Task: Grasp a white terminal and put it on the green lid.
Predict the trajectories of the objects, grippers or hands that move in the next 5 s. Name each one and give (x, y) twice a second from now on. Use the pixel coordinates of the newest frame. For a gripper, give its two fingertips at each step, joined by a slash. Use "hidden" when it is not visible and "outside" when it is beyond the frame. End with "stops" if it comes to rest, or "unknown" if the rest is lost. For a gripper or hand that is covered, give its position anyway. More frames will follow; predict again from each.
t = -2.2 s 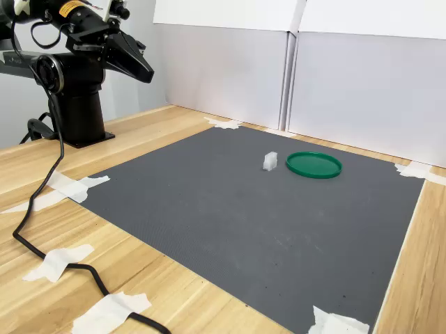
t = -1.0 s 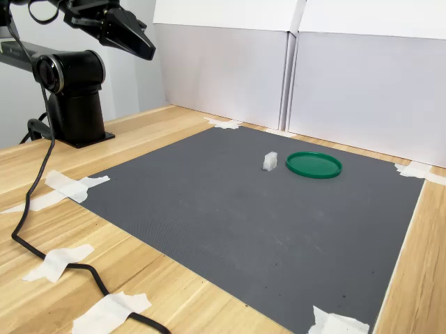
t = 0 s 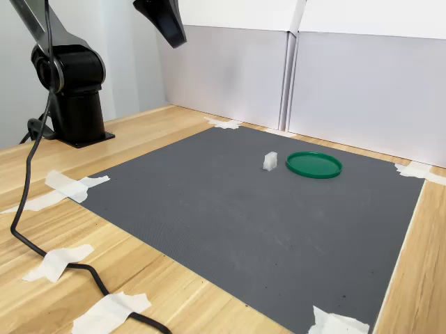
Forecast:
black robot gripper: (180, 45)/(178, 42) (203, 48)/(205, 41) (226, 52)/(231, 41) (249, 69)/(257, 54) (267, 100)/(276, 83) (271, 123)/(279, 105) (261, 150)/(271, 132) (264, 158)/(275, 139) (266, 166)/(278, 147) (266, 173)/(277, 154) (267, 171)/(275, 158)

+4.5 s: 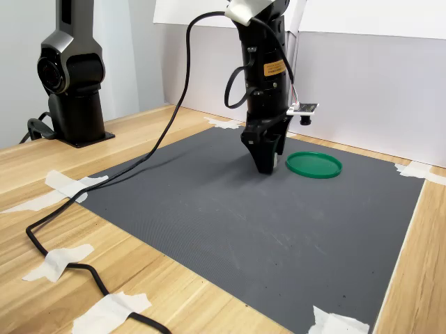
white terminal block: (270, 161) hidden hidden hidden hidden hidden (311, 156) stops
black robot gripper: (266, 173)/(277, 154) (267, 171)/(275, 158) (275, 165)/(277, 156) (309, 140)/(301, 133) (317, 152)/(305, 145) (318, 158)/(305, 150) (320, 160)/(304, 152) (337, 124)/(321, 119) (307, 38)/(296, 35) outside (169, 6)/(167, 3)

